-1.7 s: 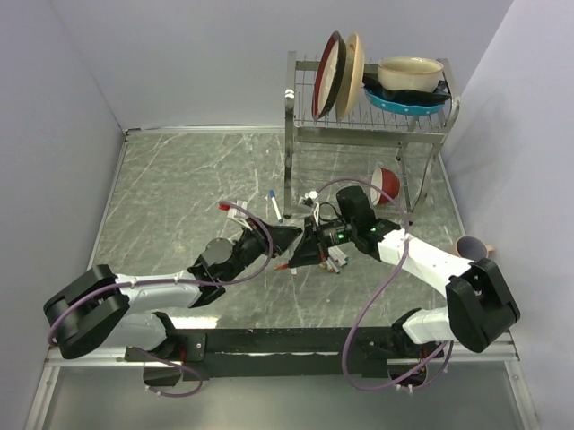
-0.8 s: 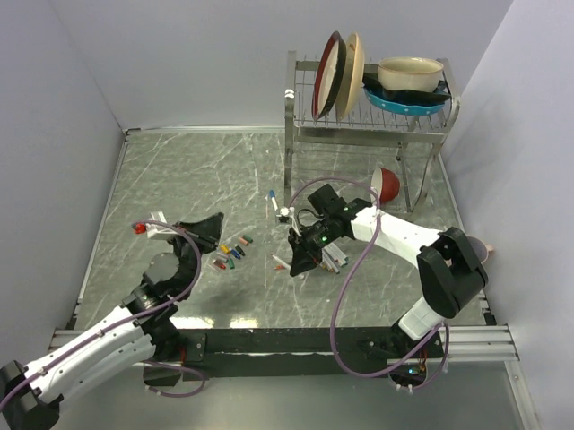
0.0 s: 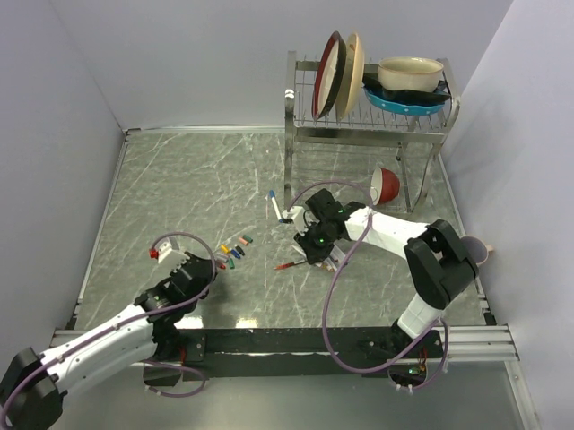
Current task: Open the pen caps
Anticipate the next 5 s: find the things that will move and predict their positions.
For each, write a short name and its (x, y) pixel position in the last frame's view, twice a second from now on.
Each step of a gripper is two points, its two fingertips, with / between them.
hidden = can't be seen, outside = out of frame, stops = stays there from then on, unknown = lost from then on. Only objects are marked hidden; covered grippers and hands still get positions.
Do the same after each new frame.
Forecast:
white marker with blue tip: (276, 208) (276, 208) (276, 208) (276, 208) (276, 208) (276, 208) (276, 208) (276, 208) (273, 209) (258, 218) (249, 229)
robot's left gripper: (212, 262)/(213, 261) (212, 267)/(213, 266) (213, 267)/(214, 266) (212, 271)/(217, 266) (210, 270)/(221, 259) (220, 251)/(242, 238) (248, 207)/(274, 196) (257, 206)/(275, 198) (262, 202)/(272, 198) (252, 203)/(253, 203) (239, 213)/(239, 213)
robot's right gripper: (310, 262)/(311, 260) (315, 259)/(317, 255) (314, 260)/(318, 254) (307, 255)/(311, 247) (307, 257)/(311, 249) (309, 249)/(312, 239) stops

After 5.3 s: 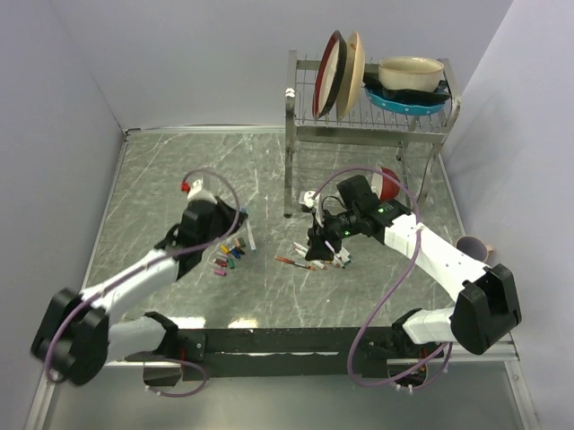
white marker with blue tip: (249, 234) (276, 258) (285, 253) (286, 256) (287, 258) (288, 260) (275, 257) (272, 263) (288, 276) (303, 264) (317, 252)
light blue pen cap: (244, 214) (271, 236) (280, 232) (281, 235) hidden hidden hidden hidden hidden hidden hidden
robot's left gripper: (245, 215)/(245, 215) (273, 238)/(273, 238) (281, 233)/(281, 233) (278, 230)/(284, 229) (280, 230)/(286, 230) (287, 235)/(287, 235) (263, 228)/(264, 228) (230, 220)/(230, 220) (199, 215)/(200, 214) (205, 247)/(205, 247) (210, 260)/(211, 259)
robot's right gripper: (305, 258)/(307, 245) (290, 272)/(290, 260) (283, 265)/(283, 259) (282, 266)/(282, 265) (284, 270)/(284, 269) (285, 270)/(284, 269) (269, 264)/(269, 262) (267, 267)/(267, 265) (293, 274)/(293, 272) (319, 246)/(320, 244) (322, 252)/(323, 251)

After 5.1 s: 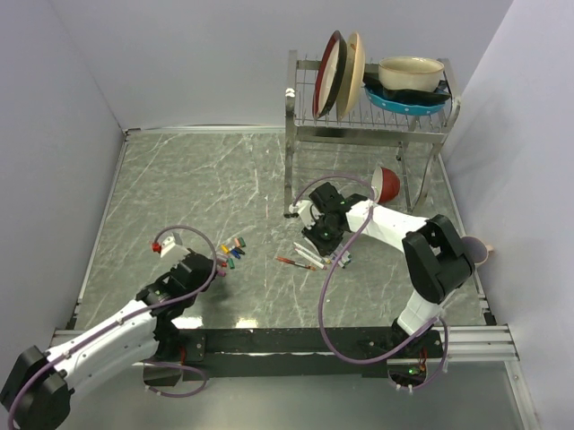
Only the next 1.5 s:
robot's left gripper: (212, 263)/(213, 262) (217, 266)/(217, 265) (216, 267)/(219, 264) (212, 265)/(226, 254)

